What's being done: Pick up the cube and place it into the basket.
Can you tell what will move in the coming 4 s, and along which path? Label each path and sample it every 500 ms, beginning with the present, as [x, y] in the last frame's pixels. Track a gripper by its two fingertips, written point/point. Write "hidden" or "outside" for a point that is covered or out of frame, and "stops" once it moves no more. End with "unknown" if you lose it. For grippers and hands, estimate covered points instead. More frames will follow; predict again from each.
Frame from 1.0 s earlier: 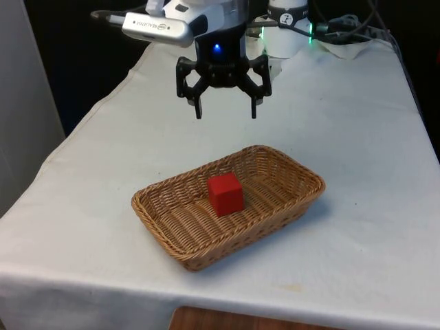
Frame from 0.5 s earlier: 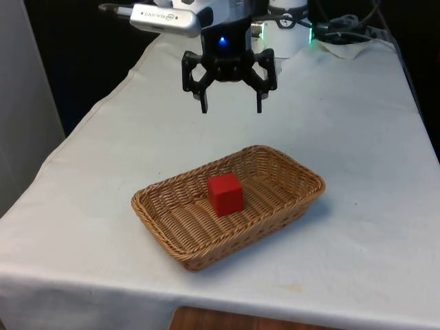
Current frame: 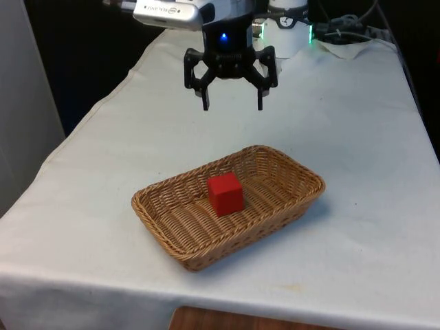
black two-finger gripper: [206, 109]/[260, 109] [208, 105]/[261, 105] [211, 101]/[263, 100] [215, 93]/[264, 93] [218, 85]/[266, 85] [219, 76]/[266, 75] [219, 66]/[264, 65] [216, 57]/[260, 58] [214, 46]/[258, 46]

